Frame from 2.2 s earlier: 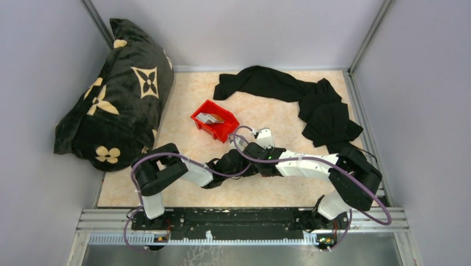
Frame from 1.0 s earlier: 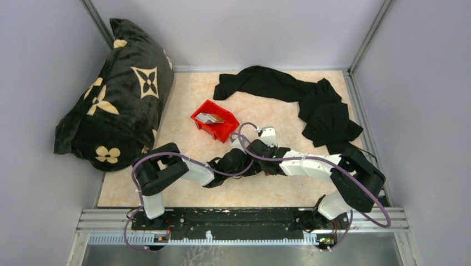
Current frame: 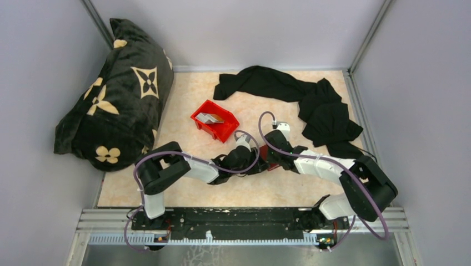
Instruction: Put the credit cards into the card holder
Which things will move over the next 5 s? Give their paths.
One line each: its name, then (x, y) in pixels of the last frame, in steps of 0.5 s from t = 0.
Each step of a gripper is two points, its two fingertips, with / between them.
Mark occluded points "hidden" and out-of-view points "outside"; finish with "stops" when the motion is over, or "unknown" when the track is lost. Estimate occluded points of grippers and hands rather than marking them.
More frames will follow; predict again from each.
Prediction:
robot's right gripper: (270, 155)/(270, 155) (268, 153)/(270, 154) (272, 155)/(275, 155) (272, 148)/(275, 148) (277, 149)/(279, 149) stops

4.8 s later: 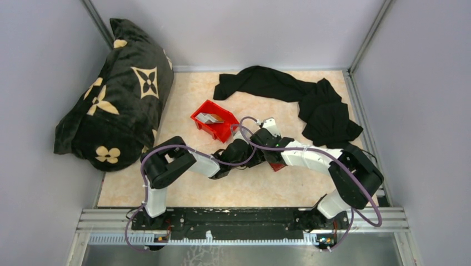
dark red card holder: (275, 158) (275, 158) (275, 158) (276, 158) (276, 158) (277, 158) (279, 157) (280, 157) (283, 157) stops
robot's right gripper: (278, 151)/(280, 150) (279, 151)/(280, 151) (279, 151)/(280, 151) (278, 152)/(278, 152) (277, 152)/(278, 152) (278, 152)/(279, 152) (278, 151)/(279, 151) (280, 151)/(281, 151) (284, 152)/(284, 152) (288, 154)/(288, 154) (288, 154)/(288, 154)

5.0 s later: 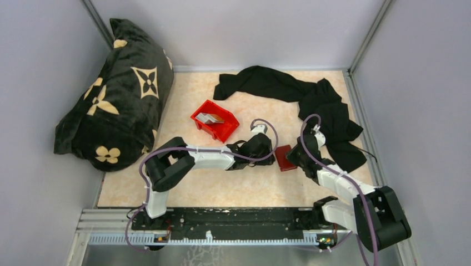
robot's left gripper: (266, 159)/(273, 159) (268, 158)/(277, 159) (275, 155)/(285, 156) (275, 156)/(284, 157) (278, 156)/(287, 156) (270, 160)/(280, 160) (267, 163)/(277, 163) (271, 163)/(281, 164) (273, 163)/(283, 164) stops
robot's right gripper: (288, 154)/(288, 154) (289, 154)/(289, 155) (289, 155)/(290, 155) (291, 156)/(292, 157) (291, 155)/(295, 157) (292, 142)/(300, 145) (296, 158)/(306, 164) (299, 163)/(307, 170) (300, 161)/(308, 169) (301, 160)/(309, 168) (297, 157)/(303, 163)

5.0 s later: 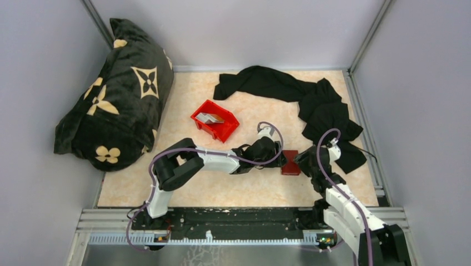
dark red card holder: (291, 162) (279, 162) (269, 161) stops
robot's left gripper: (275, 164)/(285, 164) (265, 168)/(274, 167) (255, 170)/(264, 168) (256, 167)/(265, 164) stops
robot's right gripper: (297, 157)/(302, 163) (287, 156)/(292, 162) (276, 156)/(281, 161) stops

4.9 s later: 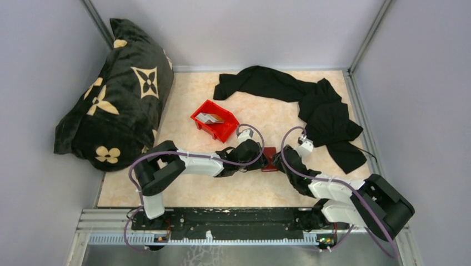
dark red card holder: (269, 159) (268, 159) (267, 160) (267, 161) (269, 165) (269, 165) (269, 165) (265, 165) (259, 164) stops
robot's left gripper: (258, 165)/(265, 164) (258, 166)/(265, 164) (258, 166)/(264, 165) (259, 167)/(263, 166) (258, 163)/(269, 162) (237, 163)/(251, 161) (242, 163)/(251, 162) (248, 166)/(255, 166) (243, 170)/(250, 169) (222, 161)/(237, 159) (211, 137)/(230, 136)
robot's right gripper: (274, 157)/(279, 159) (274, 157)/(279, 160) (273, 157)/(279, 160) (273, 158)/(279, 161) (275, 161)/(285, 164) (278, 155)/(285, 157) (288, 169)/(289, 169) (278, 163)/(278, 163) (269, 159)/(269, 159) (274, 153)/(278, 153) (277, 140)/(296, 141)

